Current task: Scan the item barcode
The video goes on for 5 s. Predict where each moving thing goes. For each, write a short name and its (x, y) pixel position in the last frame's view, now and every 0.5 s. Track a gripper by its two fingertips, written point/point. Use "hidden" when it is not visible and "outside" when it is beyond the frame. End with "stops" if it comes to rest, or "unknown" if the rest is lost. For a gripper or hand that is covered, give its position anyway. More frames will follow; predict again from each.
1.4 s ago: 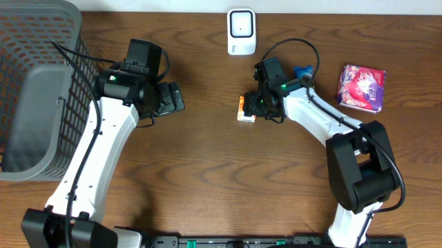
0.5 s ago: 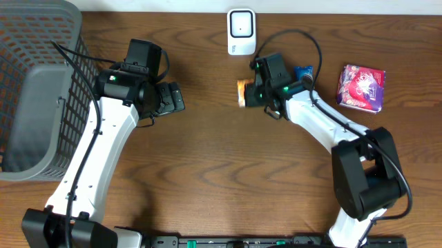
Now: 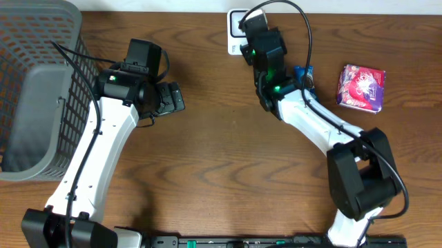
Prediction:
small orange and white box: hidden hidden hidden (419, 61) (434, 96) (441, 110) (441, 110) hidden hidden (441, 110) (441, 110)
pink and purple packet: (361, 88) (361, 88) (361, 88) (361, 88) (361, 88) (361, 88) (361, 88) (346, 83) (312, 69) (274, 73) (248, 84)
right gripper: (254, 58)/(260, 62) (309, 54)/(315, 59) (365, 51)/(371, 56) (410, 54)/(418, 59) (418, 81)/(430, 85) (404, 88)/(418, 96) (377, 84)/(391, 98) (354, 88)/(362, 95) (322, 72)/(327, 79) (284, 72)/(288, 78) (253, 78)/(259, 84)

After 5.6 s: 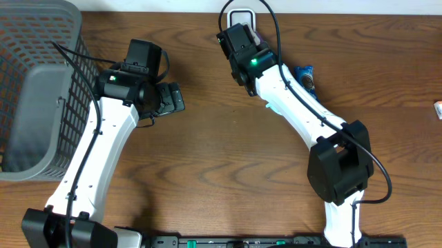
pink and purple packet: (251, 55) (242, 82) (227, 87) (215, 101) (211, 105) (210, 104) (210, 103) (211, 103) (208, 103) (223, 82) (248, 80)
right gripper: (247, 61)/(254, 63) (237, 79)/(244, 83) (210, 100)/(231, 96) (236, 67)/(259, 69) (232, 73)/(252, 79) (221, 92)/(235, 99) (227, 91)/(233, 99) (221, 86)/(235, 97) (216, 94)/(228, 103) (231, 80)/(238, 87) (246, 79)/(253, 83)

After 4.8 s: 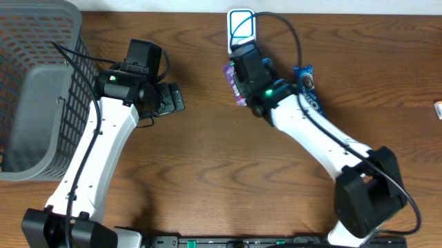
pink and purple packet: (247, 81) (252, 78) (239, 86) (221, 100) (219, 102) (219, 102) (227, 67) (237, 27) (249, 14) (290, 19) (373, 50)
right gripper: (245, 79)/(252, 83) (249, 78)/(255, 83) (235, 87)/(241, 92) (207, 79)/(229, 87) (222, 74)/(235, 83) (225, 94)/(236, 99) (236, 64)/(243, 71) (248, 25)/(251, 35) (260, 15)/(263, 25) (300, 22)/(304, 31) (385, 53)/(389, 60)

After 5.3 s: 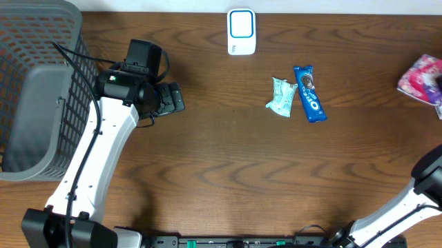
pink and purple packet: (424, 81) (437, 79) (432, 82) stops
blue Oreo pack: (309, 94) (309, 94) (309, 94) (309, 94) (309, 94) (309, 94) (304, 94) (303, 97) (317, 102) (331, 108) (333, 109)
right gripper: (437, 81)/(441, 87) outside (427, 67)/(435, 77) (368, 60)/(381, 71) (299, 81)/(319, 84) (292, 90)/(319, 89) (292, 97)/(309, 97) (298, 96)/(307, 100) (312, 99)/(326, 110) (327, 103)/(345, 119) (333, 108)/(350, 121)

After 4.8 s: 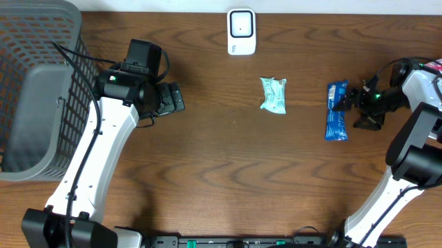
blue Oreo pack: (336, 110) (328, 108) (325, 107) (324, 106) (320, 106) (318, 106) (319, 105) (319, 104) (318, 103) (311, 101) (306, 100)
right gripper: (334, 107)/(354, 125) (333, 110)/(344, 115) (330, 103)/(345, 108) (323, 96)/(344, 105) (317, 104)/(329, 110) (320, 100)/(328, 104) (311, 99)/(329, 103) (313, 108)/(326, 113) (312, 115)/(322, 119) (295, 121)/(307, 121) (286, 117)/(300, 114)

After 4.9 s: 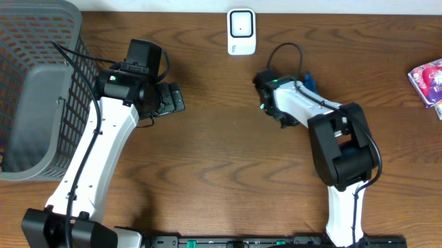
blue Oreo pack: (307, 99) (305, 103) (305, 103) (297, 103) (298, 72) (273, 53) (242, 45) (253, 44) (309, 49) (392, 70) (401, 88)
right gripper: (283, 125)/(296, 122) (293, 93)/(314, 92) (303, 93)/(320, 102) (295, 102)/(305, 107) (293, 68)/(300, 73) (266, 51)/(272, 56) (235, 46)/(241, 51) (245, 45)/(251, 51) (302, 48)/(309, 53) (384, 63)/(393, 68) (378, 75)/(392, 81)

